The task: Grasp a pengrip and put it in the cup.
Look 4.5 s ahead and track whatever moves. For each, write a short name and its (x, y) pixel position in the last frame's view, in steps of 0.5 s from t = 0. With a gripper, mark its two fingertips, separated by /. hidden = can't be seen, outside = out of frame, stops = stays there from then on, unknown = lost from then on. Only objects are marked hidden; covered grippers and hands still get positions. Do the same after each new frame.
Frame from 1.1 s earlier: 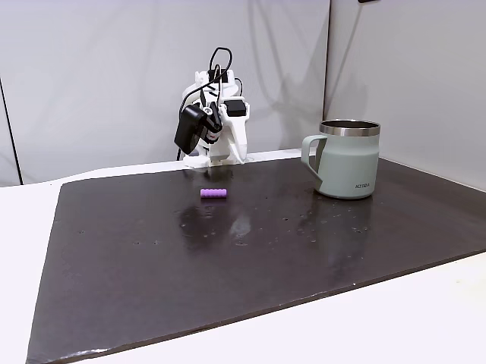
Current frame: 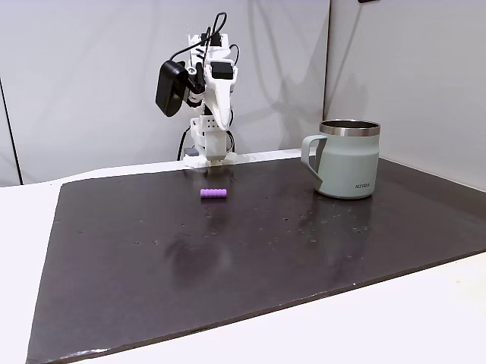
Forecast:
purple pen grip: (213, 193) (213, 193) (213, 193) (213, 193) (214, 195) (213, 193) (247, 124) (308, 93) (345, 102) (358, 113)
white robot gripper: (226, 127)/(224, 130) (222, 149)/(221, 148) (218, 171)/(217, 166) (215, 193)/(214, 184) (211, 206)/(210, 190) (209, 196)/(210, 193) (244, 127)/(243, 126) (305, 96)/(302, 94) (345, 104)/(339, 102) (366, 101)/(350, 106)

